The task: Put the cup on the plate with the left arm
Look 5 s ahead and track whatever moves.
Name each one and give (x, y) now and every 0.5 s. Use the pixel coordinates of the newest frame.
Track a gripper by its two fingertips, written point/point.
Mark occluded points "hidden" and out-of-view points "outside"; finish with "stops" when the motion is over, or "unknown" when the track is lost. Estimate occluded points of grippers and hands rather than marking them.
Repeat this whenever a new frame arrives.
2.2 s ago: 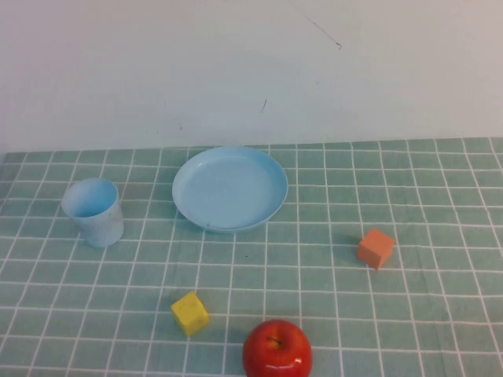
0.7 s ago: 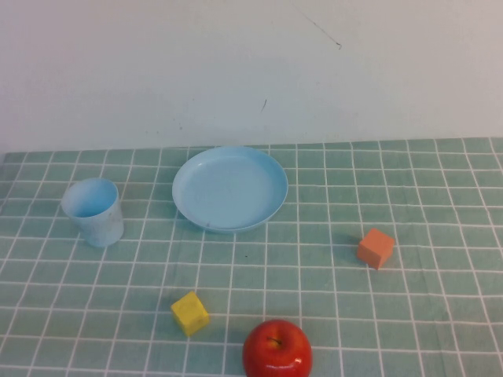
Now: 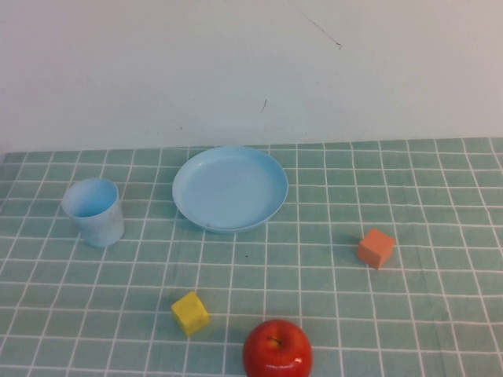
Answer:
light blue cup: (94, 212) (94, 212) (94, 212) (94, 212) (94, 212) (93, 205) (93, 197) (188, 178) (244, 167) (243, 169) (241, 171)
robot's left gripper: outside outside outside (76, 206)/(76, 206) (7, 173)/(23, 171) (45, 188)/(82, 182) (80, 204)/(83, 203) (202, 110)/(203, 110) (230, 179)/(232, 179) (219, 169)/(244, 171) (182, 85)/(197, 88)

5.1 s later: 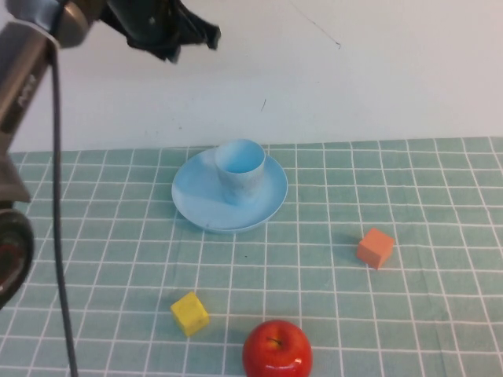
robot's left gripper: (173, 52)/(178, 53) outside outside (94, 77)/(94, 78) outside outside outside outside outside outside outside

